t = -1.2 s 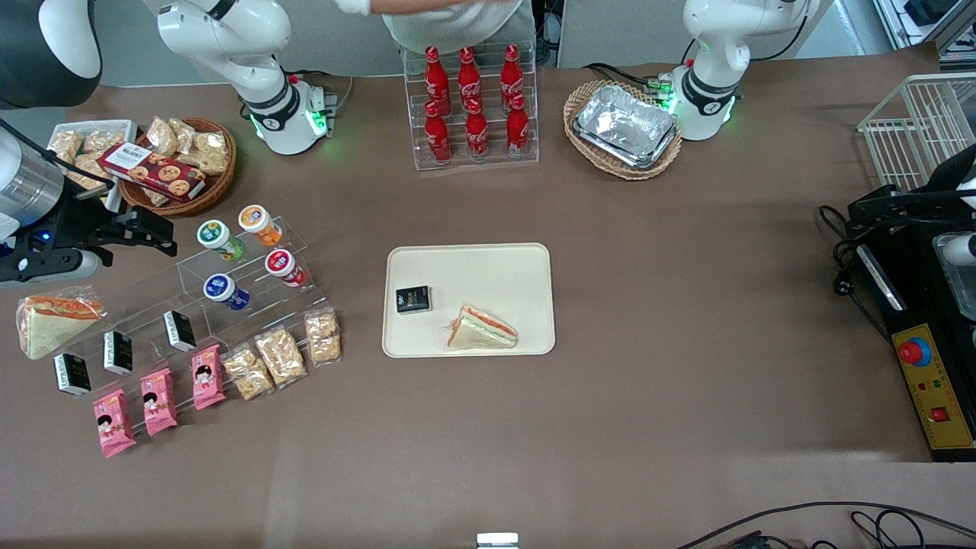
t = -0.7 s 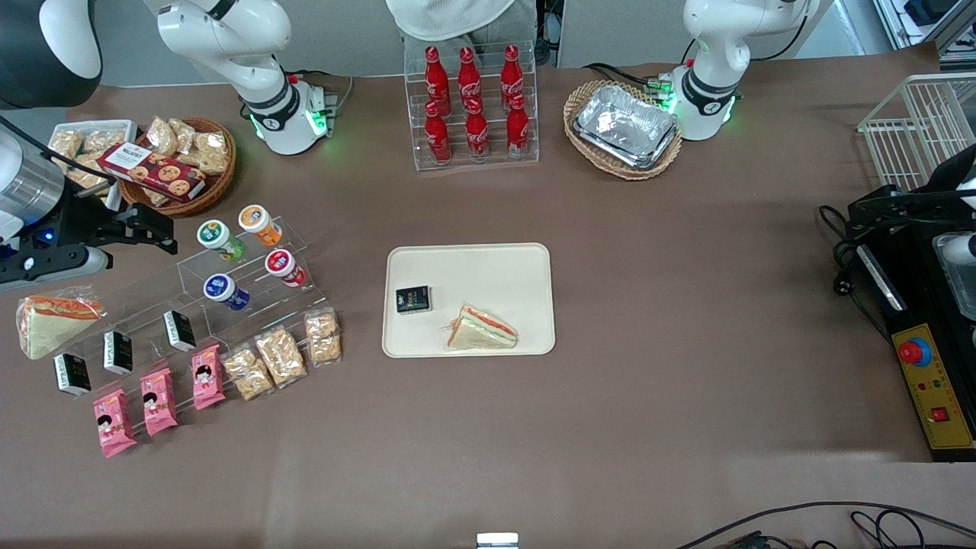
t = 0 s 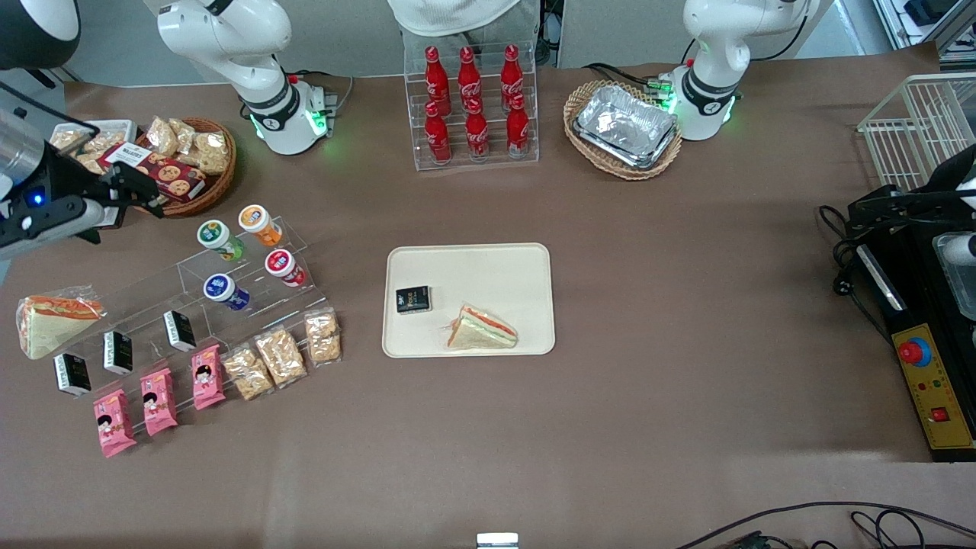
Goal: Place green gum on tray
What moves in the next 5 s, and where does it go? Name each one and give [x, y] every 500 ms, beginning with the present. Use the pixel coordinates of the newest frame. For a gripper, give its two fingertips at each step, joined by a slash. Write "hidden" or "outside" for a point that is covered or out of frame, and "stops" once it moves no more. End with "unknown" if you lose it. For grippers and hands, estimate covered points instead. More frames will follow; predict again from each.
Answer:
green gum bottle: [220, 239] [220, 239] [220, 239] [220, 239] [220, 239] [220, 239] [215, 239] [203, 237] [188, 224] [219, 204] [315, 211]
gripper: [102, 236]/[160, 212] [119, 198]/[173, 176] [149, 213]/[197, 193] [172, 235]/[217, 218] [186, 236]/[229, 219] [191, 243]/[233, 226] [203, 242]/[229, 232] [196, 244]/[223, 234] [157, 224]/[189, 212] [187, 203]/[221, 193] [306, 198]/[339, 195]

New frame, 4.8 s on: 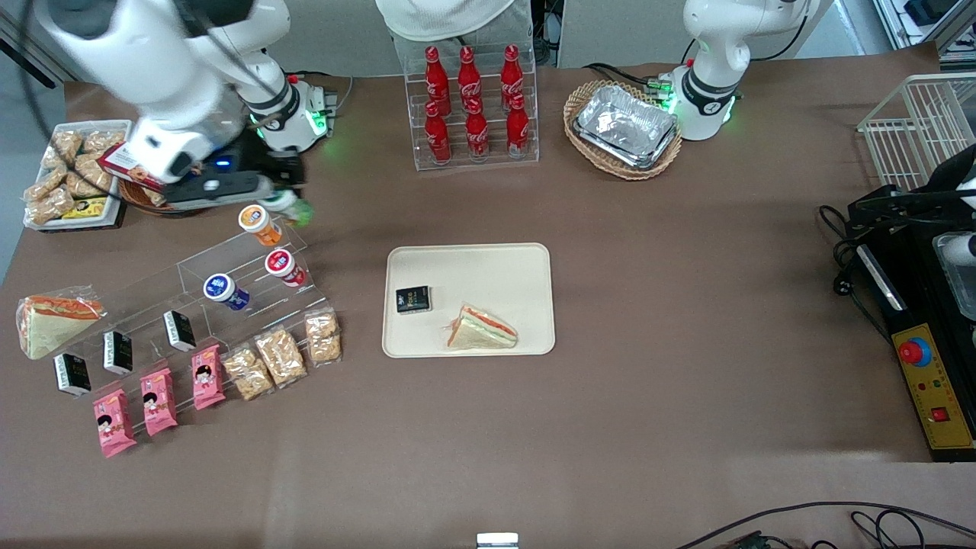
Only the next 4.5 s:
green gum bottle: [287, 204] [377, 226] [417, 244] [419, 255] stops
gripper: [265, 199]/[298, 194] [374, 214]/[404, 216] [407, 236]/[432, 240] [408, 250]/[432, 254] [407, 254]/[433, 259] [400, 254]/[437, 261] [388, 230]/[430, 236] [359, 179]/[413, 181] [224, 219]/[282, 212] [104, 244]/[163, 232]

